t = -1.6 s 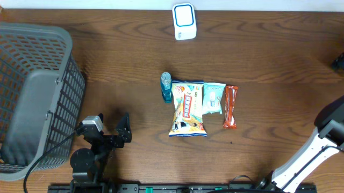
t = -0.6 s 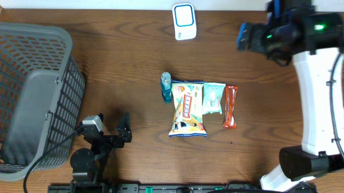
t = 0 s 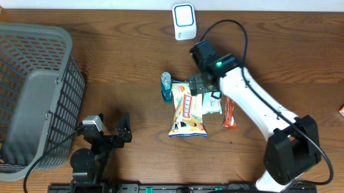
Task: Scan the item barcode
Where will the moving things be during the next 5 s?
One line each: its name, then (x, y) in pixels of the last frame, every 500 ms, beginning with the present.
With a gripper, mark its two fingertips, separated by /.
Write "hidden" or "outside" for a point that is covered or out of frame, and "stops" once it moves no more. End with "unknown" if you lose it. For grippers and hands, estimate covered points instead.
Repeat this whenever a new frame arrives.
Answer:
light blue packet: (213, 98) (213, 100) (214, 101) (210, 104) (199, 111) (194, 110) (193, 110) (195, 115) (194, 117) (185, 125) (185, 123)
robot's right gripper: (196, 87)/(222, 83) (202, 98)/(220, 93) (212, 101)/(218, 98) (207, 109)/(208, 108) (196, 117)/(196, 117) (191, 115)/(191, 115) (195, 108)/(195, 108) (194, 117)/(196, 115) (196, 111)/(196, 111) (182, 128)/(182, 128) (184, 122)/(184, 122)

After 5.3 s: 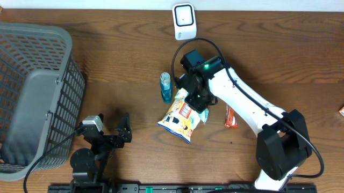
light blue packet: (197, 108) (202, 122) (207, 125) (208, 124) (213, 122) (217, 121) (219, 123) (218, 123) hidden hidden hidden
robot's right gripper: (197, 107)/(198, 106) (194, 110)/(203, 104) (206, 121)/(206, 121) (208, 129)/(208, 129) (211, 118)/(211, 118) (208, 119)/(208, 119) (203, 110)/(206, 109) (202, 121)/(224, 110) (211, 130)/(227, 119) (218, 127)/(229, 120) (225, 129)/(237, 122)

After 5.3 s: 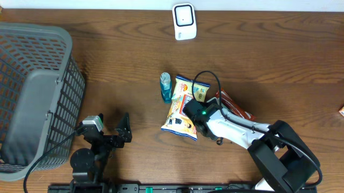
light blue packet: hidden hidden (202, 123) (188, 130) (190, 133) (191, 134) (197, 115) (208, 85) (206, 78) (206, 74) (206, 74)
robot's right gripper: (225, 126)/(234, 121) (229, 121)/(230, 120) (206, 133)/(206, 133) (193, 138)/(193, 138) (194, 142)/(194, 142) (194, 143)/(194, 143) (203, 120)/(203, 120) (213, 93)/(213, 93) (212, 67)/(212, 67) (205, 82)/(218, 74) (208, 79)/(221, 68)

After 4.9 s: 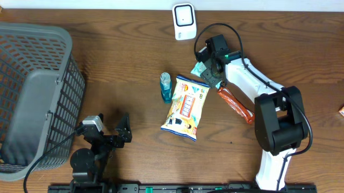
light blue packet: (206, 73) (204, 77) (201, 81) (192, 80) (198, 56) (200, 36) hidden hidden hidden (327, 62) (329, 74)
robot's right gripper: (208, 79)/(221, 68) (213, 73)/(216, 71) (204, 87)/(206, 86) (192, 93)/(193, 92) (201, 63)/(203, 62) (206, 43)/(208, 42) (200, 26)/(202, 24) (210, 34)/(212, 32) (290, 37)/(293, 36) (334, 69)/(337, 70) (338, 55)/outside

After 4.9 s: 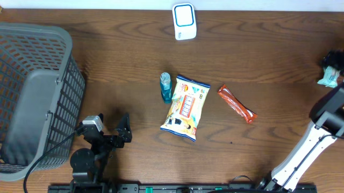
red snack bar: (237, 104) (237, 104) (237, 104) (237, 104) (237, 104) (237, 104) (231, 104) (228, 104) stops
robot's right gripper: (331, 67)/outside outside (237, 63)/(263, 54) (214, 98)/(236, 89) (225, 107)/(241, 100) (235, 107)/(241, 105) (231, 107)/(231, 107) (226, 106)/(226, 106) (217, 106)/(233, 109) (209, 111)/(224, 110) (219, 114)/(232, 113)

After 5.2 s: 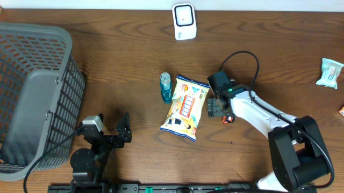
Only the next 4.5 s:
red snack bar: (227, 102) (228, 104) (230, 106) (232, 107) hidden (188, 97) (183, 112) (188, 81) (189, 42) (184, 24)
robot's right gripper: (215, 109)/(240, 109) (219, 104)/(233, 102) (232, 107)/(234, 106) (235, 106)/(235, 106) (214, 89)/(214, 89) (204, 86)/(204, 86) (193, 118)/(193, 118) (189, 81)/(189, 81) (187, 43)/(187, 43) (182, 16)/(182, 16)

